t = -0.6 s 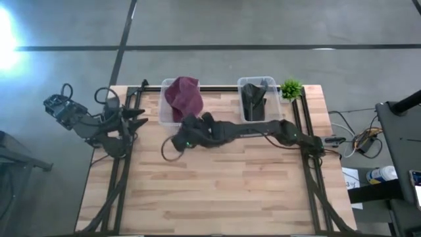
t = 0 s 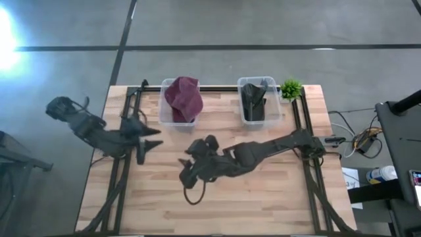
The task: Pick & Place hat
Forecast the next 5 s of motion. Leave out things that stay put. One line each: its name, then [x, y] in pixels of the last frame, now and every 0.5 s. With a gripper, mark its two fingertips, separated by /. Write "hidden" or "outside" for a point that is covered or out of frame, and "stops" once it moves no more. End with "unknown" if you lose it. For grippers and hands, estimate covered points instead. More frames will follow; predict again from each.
robot's left gripper: [160, 132]/[163, 140] [160, 147]/[160, 155] [161, 142]/[162, 148] [160, 130]/[160, 137] [173, 132]/[171, 139] [168, 130]/[167, 136] [169, 136]/[169, 140] [169, 137]/[169, 140] [166, 133]/[165, 137] [166, 133]/[165, 137] [167, 139]/[164, 143]
robot's right gripper: [181, 158]/[186, 151] [174, 153]/[177, 148] [230, 130]/[232, 128] [245, 134]/[246, 132] [249, 143]/[248, 141] [255, 140]/[254, 138] [257, 141]/[257, 139] [256, 144]/[256, 142] [266, 138]/[265, 136] [279, 131]/[277, 130] [275, 133]/[274, 131]

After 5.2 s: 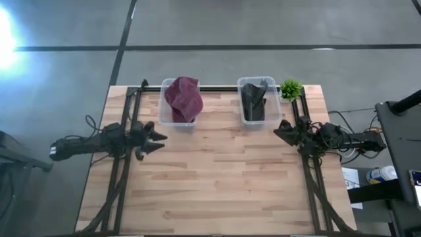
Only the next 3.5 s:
robot's right gripper: [275, 133]/[274, 131] [275, 133]/[273, 132] [275, 133]/[273, 131] [274, 134]/[272, 132] [266, 143]/[266, 140] stops

